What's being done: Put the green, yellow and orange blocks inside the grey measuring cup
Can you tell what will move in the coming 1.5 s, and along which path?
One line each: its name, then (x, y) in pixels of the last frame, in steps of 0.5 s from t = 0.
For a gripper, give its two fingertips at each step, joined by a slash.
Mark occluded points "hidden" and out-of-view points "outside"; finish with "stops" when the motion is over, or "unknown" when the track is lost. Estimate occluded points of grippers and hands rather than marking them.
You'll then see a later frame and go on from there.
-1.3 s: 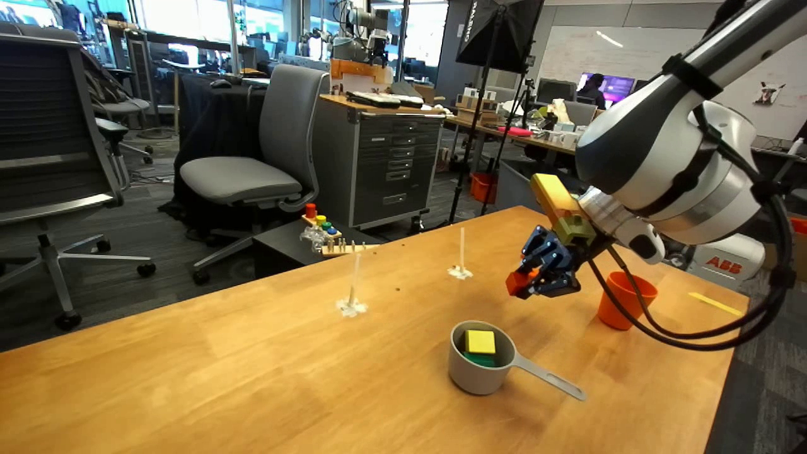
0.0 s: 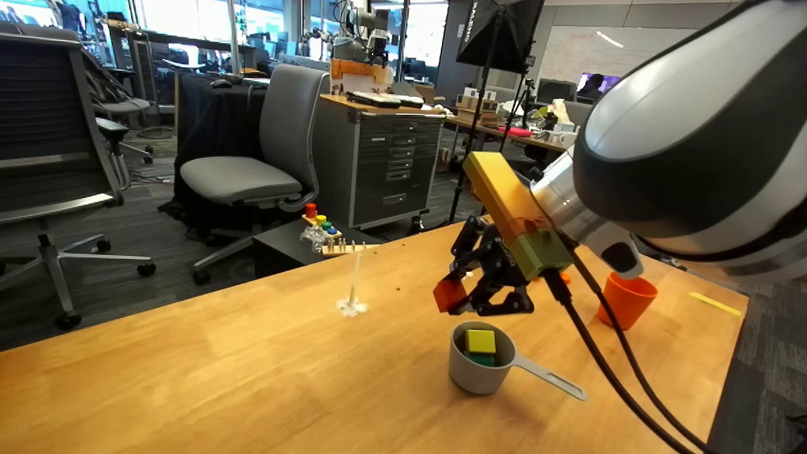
orange block: (450, 295) (466, 322) (473, 341) (477, 348)
gripper: (451, 312)/(442, 289) (468, 340)/(458, 316) (480, 359)/(461, 315) (466, 320)/(443, 257)

